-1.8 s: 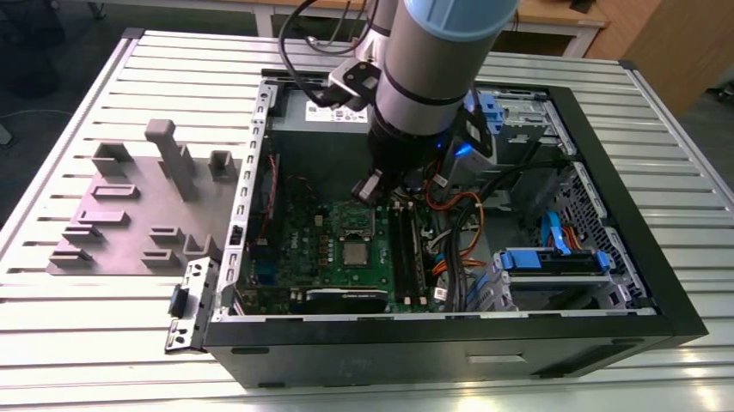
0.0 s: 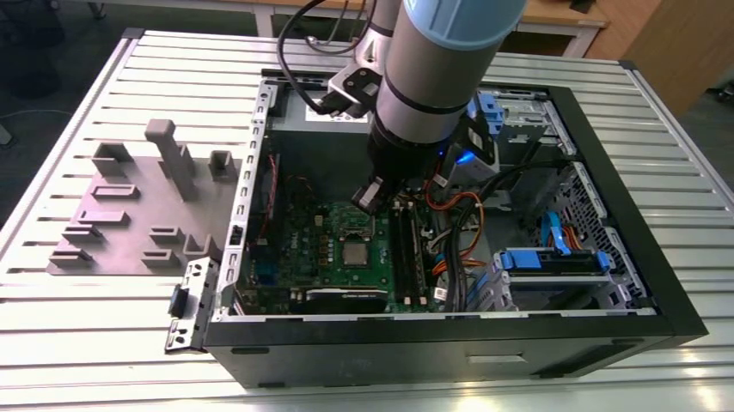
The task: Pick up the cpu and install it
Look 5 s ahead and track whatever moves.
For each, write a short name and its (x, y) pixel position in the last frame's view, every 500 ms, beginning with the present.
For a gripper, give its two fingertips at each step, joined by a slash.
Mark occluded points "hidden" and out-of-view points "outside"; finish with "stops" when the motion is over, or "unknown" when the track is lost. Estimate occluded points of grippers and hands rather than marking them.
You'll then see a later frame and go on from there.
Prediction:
metal CPU socket load plate: (356, 222) (356, 223) (356, 223) (356, 224) (356, 224) (356, 226) (356, 227) (356, 241) (356, 255) stops

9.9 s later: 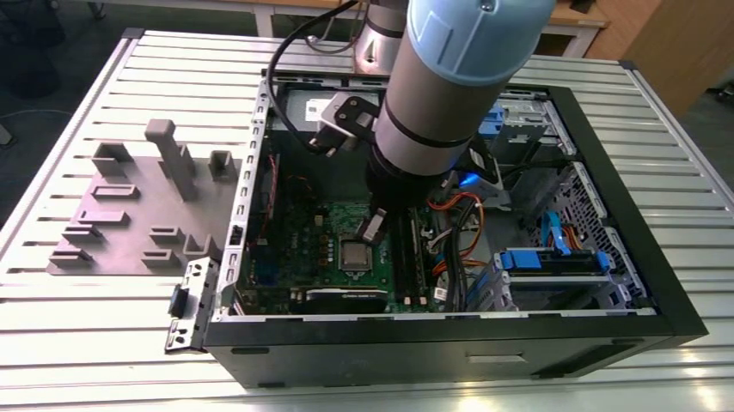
gripper: (381, 234)/(381, 234) (378, 235)/(377, 236) (375, 236)/(375, 236) (375, 236)/(375, 236) (375, 236)/(374, 236) (374, 236)/(374, 236) (375, 235)/(375, 235) (380, 231)/(379, 232) (380, 226)/(380, 227) (380, 221)/(380, 222) (384, 216)/(384, 216)

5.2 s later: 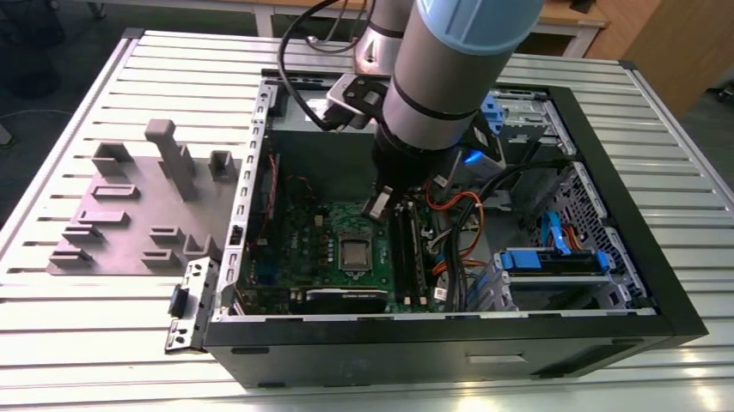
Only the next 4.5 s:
gripper: (386, 215)/(386, 216) (388, 211)/(388, 211) (390, 209)/(390, 209) (394, 207)/(394, 208) (395, 205)/(395, 205) (395, 201)/(394, 202) stops

